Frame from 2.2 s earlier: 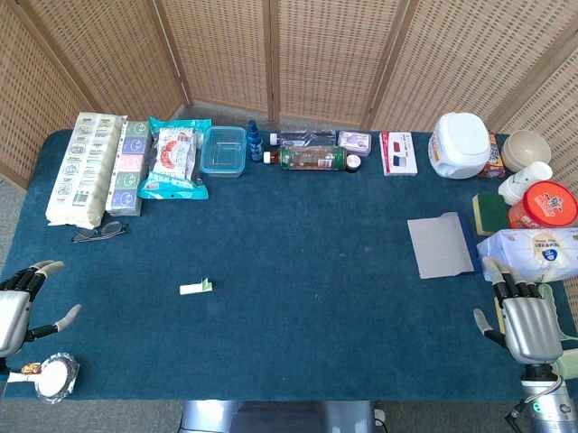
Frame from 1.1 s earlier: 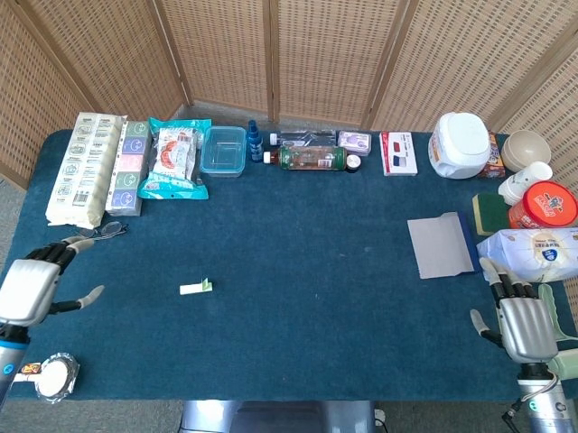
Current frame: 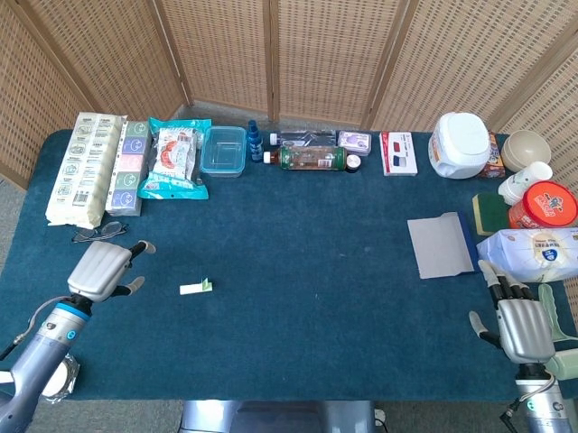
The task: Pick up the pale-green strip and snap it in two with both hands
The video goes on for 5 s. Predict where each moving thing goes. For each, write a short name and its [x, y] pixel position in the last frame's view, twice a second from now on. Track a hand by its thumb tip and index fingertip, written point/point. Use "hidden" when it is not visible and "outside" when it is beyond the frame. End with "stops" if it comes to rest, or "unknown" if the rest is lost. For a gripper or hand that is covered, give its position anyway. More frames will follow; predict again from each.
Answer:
pale-green paper strip pad: [196, 288] [196, 288] [196, 288] [196, 288] [196, 288] [196, 288] [196, 288] [197, 288] [196, 282] [191, 272] [205, 268]
thin pale-green paper slip: [197, 287] [197, 287] [197, 287] [197, 287] [197, 287] [197, 287] [197, 287] [197, 288] [197, 282] [192, 272] [206, 268]
left robot hand: [144, 278]/[154, 251] [161, 285]/[168, 264] [177, 292]/[182, 275] [185, 294]/[190, 279] [190, 294]/[194, 279] [193, 295]/[196, 281] [193, 295]/[196, 283] [193, 294]/[196, 284] [193, 287]/[195, 277] [186, 276]/[191, 266] [200, 271]/[206, 262]
right robot hand: [471, 313]/[480, 262] [474, 314]/[483, 263] [476, 317]/[487, 266] [478, 318]/[489, 268] [480, 319]/[493, 269] [482, 320]/[496, 271] [484, 321]/[499, 272] [486, 323]/[501, 272] [481, 320]/[495, 270] [444, 312]/[456, 262] [399, 299]/[408, 245]

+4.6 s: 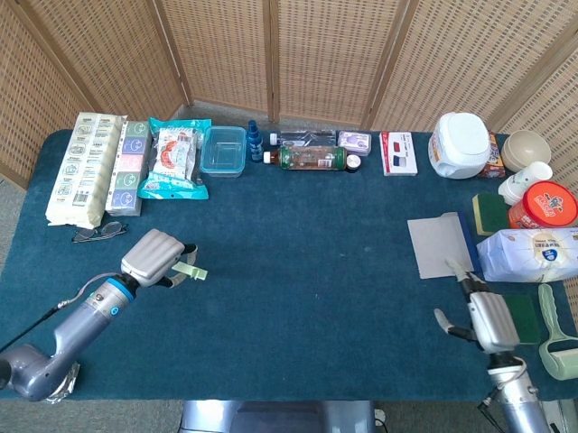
pale-green paper strip pad: [190, 270] [209, 267] [228, 266] [243, 270] [250, 274] [254, 277] [257, 279] [261, 281] [262, 283] stops
thin pale-green paper slip: [191, 270] [210, 267] [229, 266] [244, 270] [251, 274] [255, 277] [258, 279] [262, 281] [263, 283] stops
left robot hand: [185, 274]/[190, 264] [204, 271]/[210, 262] [223, 269]/[230, 261] [238, 272]/[246, 264] [245, 275]/[253, 269] [249, 278]/[257, 271] [253, 280]/[261, 273] [256, 282]/[264, 275] [258, 284]/[266, 277] stops
right robot hand: [436, 310]/[447, 260] [390, 297]/[398, 242] [359, 292]/[354, 264] [334, 289]/[331, 270] [316, 287]/[312, 263] [305, 292]/[298, 259] [292, 297]/[284, 267] [284, 299]/[276, 274] [278, 298]/[270, 275] stops

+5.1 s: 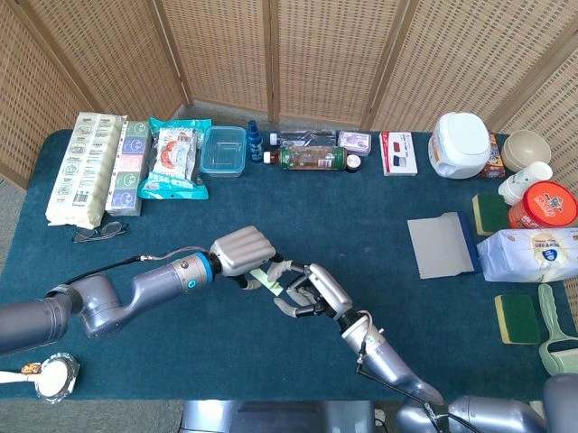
pale-green paper strip pad: [266, 281] [266, 283] [265, 284] [264, 285] [258, 281] [248, 280] [230, 270] [234, 268] stops
thin pale-green paper slip: [267, 281] [266, 283] [266, 284] [266, 285] [266, 285] [277, 280] [302, 281] [319, 272] stops
left robot hand: [261, 283]/[270, 276] [260, 285]/[269, 278] [260, 286]/[268, 278] [259, 287]/[267, 279] [254, 285]/[262, 277] [242, 283]/[251, 275] [225, 273]/[232, 264] [218, 267]/[236, 250] [199, 257]/[218, 230] [146, 263]/[159, 228] [87, 281]/[91, 243]
right robot hand: [275, 300]/[270, 281] [275, 295]/[270, 283] [275, 293]/[274, 289] [275, 291]/[274, 288] [276, 290]/[275, 286] [282, 288]/[281, 284] [303, 282]/[301, 277] [333, 278]/[327, 247] [361, 266]/[355, 234] [396, 258]/[391, 229] [424, 258]/[420, 230]

